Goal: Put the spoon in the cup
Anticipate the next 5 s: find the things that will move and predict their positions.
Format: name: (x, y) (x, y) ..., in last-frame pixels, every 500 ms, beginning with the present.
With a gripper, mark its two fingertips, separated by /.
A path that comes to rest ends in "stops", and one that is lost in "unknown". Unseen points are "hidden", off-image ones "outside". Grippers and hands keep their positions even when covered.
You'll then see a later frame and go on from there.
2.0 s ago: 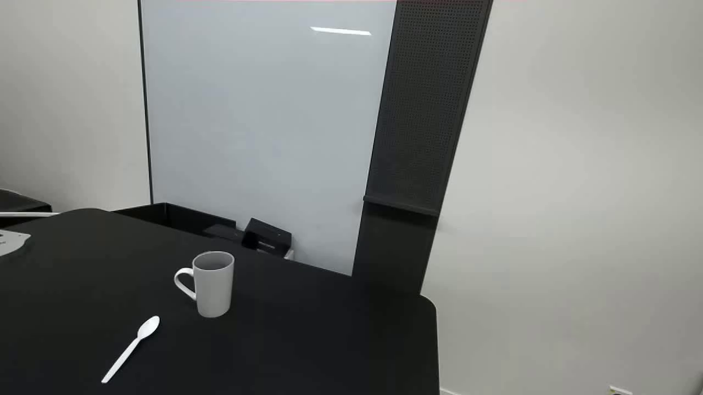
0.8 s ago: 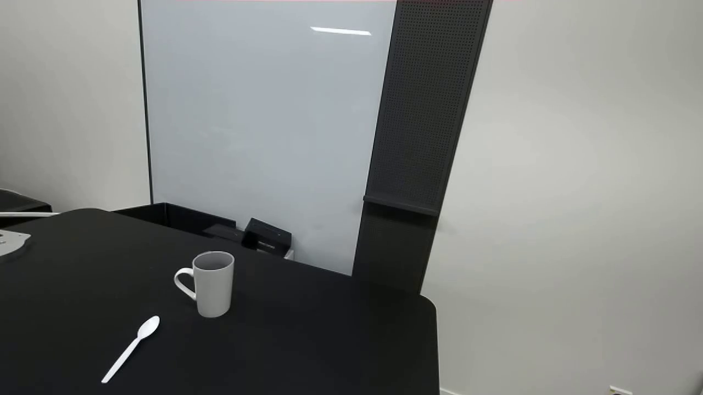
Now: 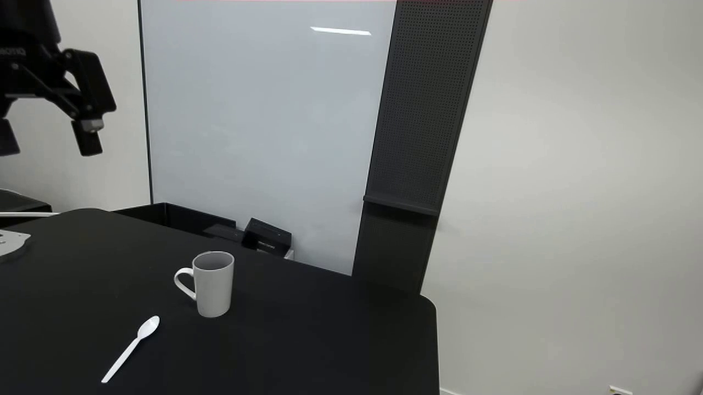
black robot gripper: (8, 154)/(92, 154) (62, 197)/(137, 199) (80, 235)/(148, 237) (85, 257)/(150, 259) (85, 263)/(149, 266) (87, 269)/(151, 270) (93, 284)/(155, 284) (97, 301)/(157, 301) (100, 321)/(158, 320) (106, 337)/(161, 337) (103, 346)/(157, 343)

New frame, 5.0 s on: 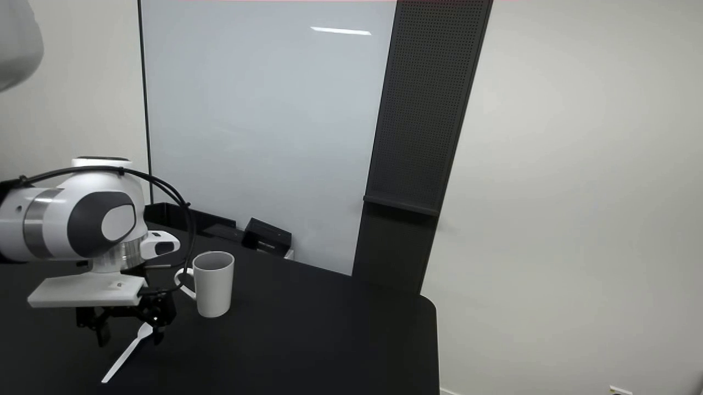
white plastic spoon: (132, 348) (132, 348) (132, 348) (133, 345) (139, 319) (155, 277) (179, 255) (203, 232) (225, 223) (229, 233) (222, 249)
black robot gripper: (103, 346)/(157, 343) (105, 350)/(155, 349) (123, 353)/(144, 352) (130, 347)/(140, 347) (137, 318)/(146, 318) (152, 276)/(162, 278) (176, 253)/(185, 255) (200, 230)/(208, 233) (221, 221)/(230, 225) (226, 230)/(233, 234) (216, 238)/(231, 242)

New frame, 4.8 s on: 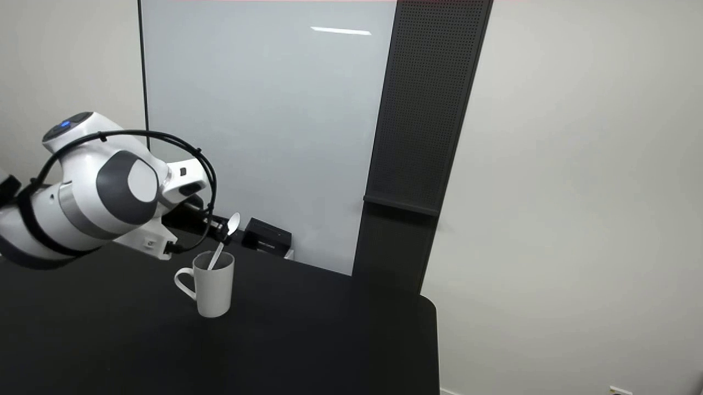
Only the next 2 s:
white plastic spoon: (223, 241) (219, 261) (216, 278) stops
black robot gripper: (221, 238)/(228, 242) (208, 238)/(236, 242) (195, 237)/(239, 242) (160, 234)/(204, 230) (92, 234)/(145, 224)

